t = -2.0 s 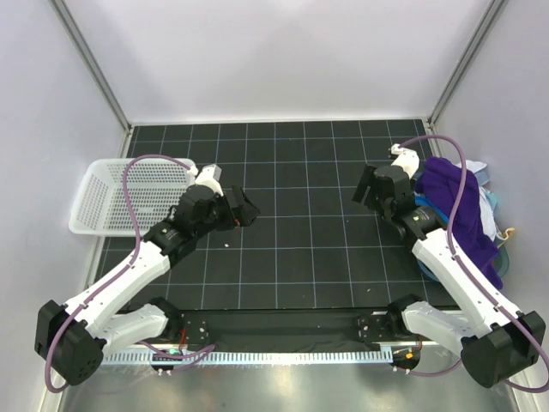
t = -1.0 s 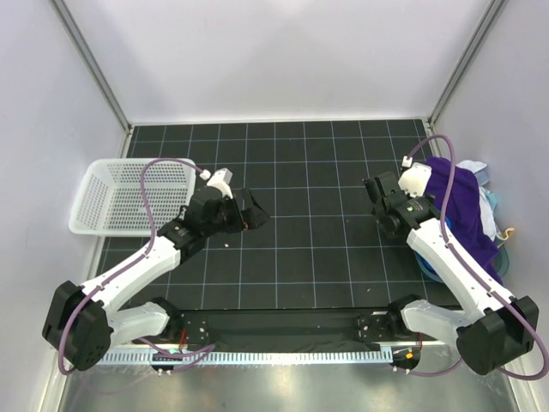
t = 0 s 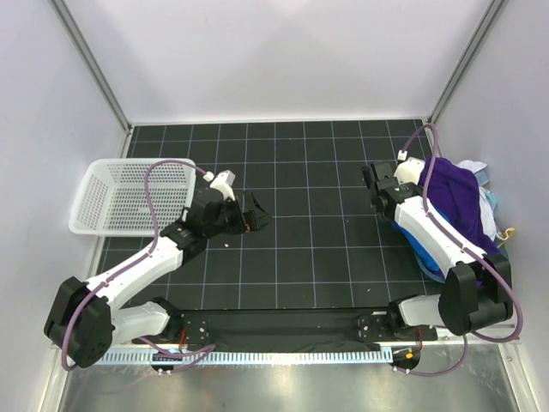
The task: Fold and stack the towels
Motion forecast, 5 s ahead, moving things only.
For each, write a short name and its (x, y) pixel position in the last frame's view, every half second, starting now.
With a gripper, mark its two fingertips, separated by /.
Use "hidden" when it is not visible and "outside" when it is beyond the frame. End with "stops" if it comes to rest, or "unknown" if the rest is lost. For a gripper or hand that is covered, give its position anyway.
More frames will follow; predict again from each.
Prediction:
blue towel: (424, 234) (424, 234) (424, 234) (424, 234) (393, 204) (340, 188) (267, 213) (278, 224) (280, 230) stops
robot's left gripper: (249, 221)/(271, 217) (250, 221)/(272, 217) (251, 221)/(273, 217) (251, 222)/(273, 217) (251, 222)/(273, 217) (245, 211)/(268, 206) (223, 209)/(248, 200) (228, 227)/(251, 219) (229, 229)/(250, 221) (224, 222)/(244, 214) (222, 224)/(242, 216)
robot's right gripper: (389, 206)/(410, 215) (390, 208)/(409, 216) (392, 211)/(406, 217) (399, 217)/(399, 217) (388, 155)/(388, 155) (306, 113)/(306, 113) (317, 227)/(317, 227) (319, 254)/(320, 254) (291, 218)/(309, 217) (255, 182)/(264, 180) (252, 190)/(260, 186)

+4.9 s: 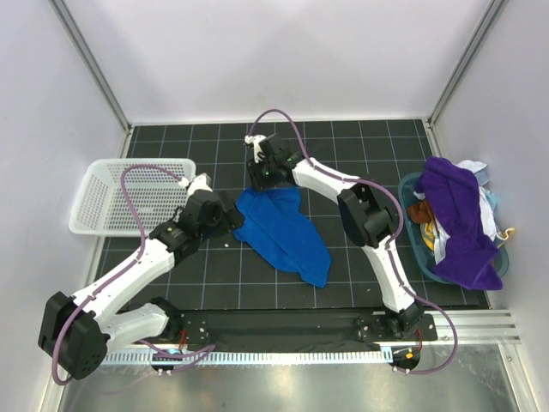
blue towel: (281, 233) (281, 233) (283, 231) (285, 221) (292, 220) (299, 226) stops
robot's left gripper: (222, 224)/(242, 216) (224, 226)/(244, 218) (227, 226)/(247, 218) (235, 217)/(253, 210) (255, 203)/(273, 198) (271, 194)/(288, 194) (284, 193)/(300, 196) (287, 195)/(297, 198) (293, 198)/(295, 198) stops
robot's right gripper: (252, 189)/(260, 185) (249, 192)/(257, 188) (258, 178)/(258, 178) (286, 159)/(286, 159) (340, 239)/(341, 239) (353, 242)/(353, 242) (355, 240)/(355, 240) (357, 239)/(357, 239) stops

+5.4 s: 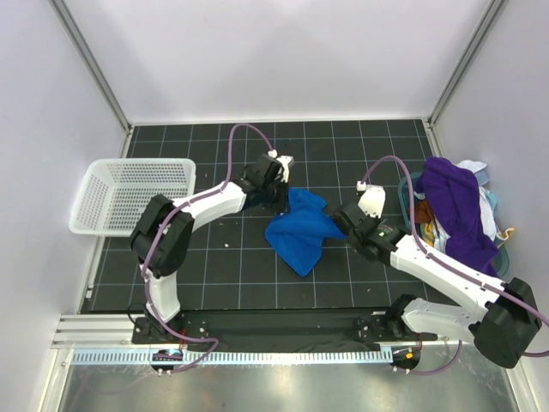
blue towel: (301, 228) (302, 228) (304, 226) (308, 206) (317, 177) (321, 158) (326, 154) (333, 160) (320, 167) (297, 173) (288, 175)
robot's left gripper: (290, 209)/(290, 209) (291, 203)/(291, 203) (291, 194)/(291, 194) (277, 175)/(277, 175) (270, 144)/(270, 144) (264, 120)/(264, 120) (256, 108)/(256, 108) (246, 96)/(246, 96) (231, 74)/(231, 74) (256, 66)/(256, 66) (245, 81)/(245, 81)
robot's right gripper: (358, 234)/(358, 234) (361, 236)/(361, 236) (364, 229)/(364, 229) (361, 179)/(362, 179) (377, 133)/(377, 133) (401, 106)/(401, 106) (423, 88)/(424, 88) (452, 76)/(452, 76) (445, 71)/(445, 71) (347, 69)/(348, 69) (342, 87)/(342, 87)

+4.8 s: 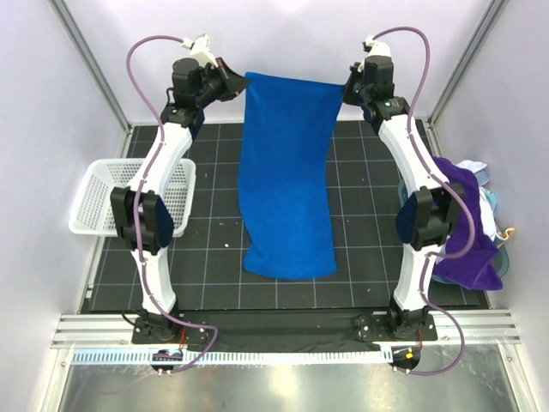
blue towel: (287, 175) (289, 174) (290, 173) (296, 178) (304, 187) (308, 195) (308, 186) (309, 184) (297, 181) (282, 178) (281, 188)
robot's left gripper: (247, 79)/(247, 79) (247, 93)/(247, 93) (245, 94)/(245, 94) (246, 122)/(246, 122) (201, 118)/(201, 118) (200, 109)/(200, 109) (185, 123)/(185, 123) (215, 79)/(215, 79) (243, 70)/(243, 70) (247, 88)/(247, 88) (246, 117)/(246, 117)
robot's right gripper: (343, 89)/(343, 89) (338, 90)/(338, 90) (346, 93)/(346, 93) (381, 103)/(381, 103) (418, 106)/(418, 106) (423, 93)/(423, 93) (441, 114)/(441, 114) (418, 71)/(418, 71) (343, 72)/(343, 72) (331, 96)/(331, 96) (329, 121)/(329, 121)

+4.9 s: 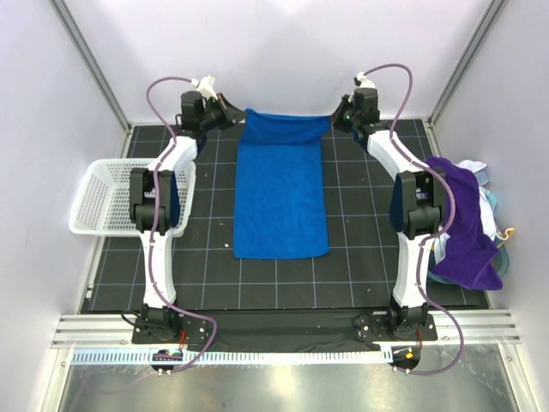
blue towel: (281, 187) (281, 194) (281, 202) (281, 205) (280, 207) stops
robot's left gripper: (246, 114)/(246, 114) (238, 126)/(238, 126) (235, 154)/(235, 154) (232, 160)/(232, 160) (230, 165)/(230, 165) (231, 175)/(231, 175) (231, 179)/(231, 179) (233, 189)/(233, 189) (234, 206)/(234, 206) (232, 197)/(232, 197) (233, 202)/(233, 202)
robot's right gripper: (329, 119)/(329, 119) (329, 132)/(329, 132) (329, 154)/(329, 154) (329, 165)/(329, 165) (329, 176)/(329, 176) (329, 180)/(329, 180) (330, 186)/(330, 186) (331, 196)/(331, 196) (329, 214)/(329, 214) (331, 198)/(331, 199) (332, 207)/(332, 207)

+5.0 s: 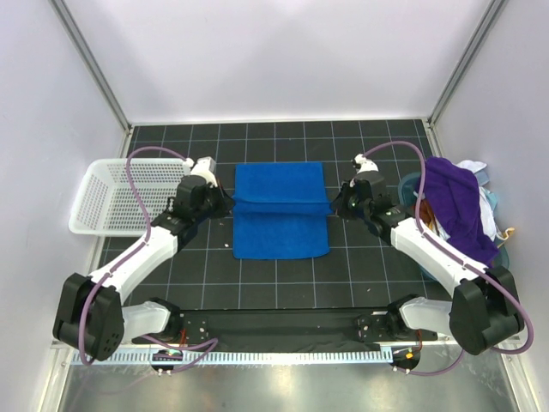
robot's left gripper: (233, 201)/(233, 201) (234, 219)/(234, 219) (235, 230)/(235, 230) (236, 230)/(236, 230) (236, 216)/(236, 216) (236, 229)/(236, 229) (234, 242)/(238, 242) (234, 235)/(240, 234) (235, 251)/(240, 249) (239, 249)/(245, 247) (233, 254)/(236, 253)
robot's right gripper: (332, 206)/(332, 206) (330, 224)/(330, 224) (326, 233)/(326, 233) (326, 233)/(327, 233) (327, 214)/(327, 214) (330, 230)/(330, 230) (324, 242)/(331, 242) (325, 238)/(334, 238) (322, 248)/(332, 249) (322, 252)/(333, 254) (328, 255)/(329, 255)

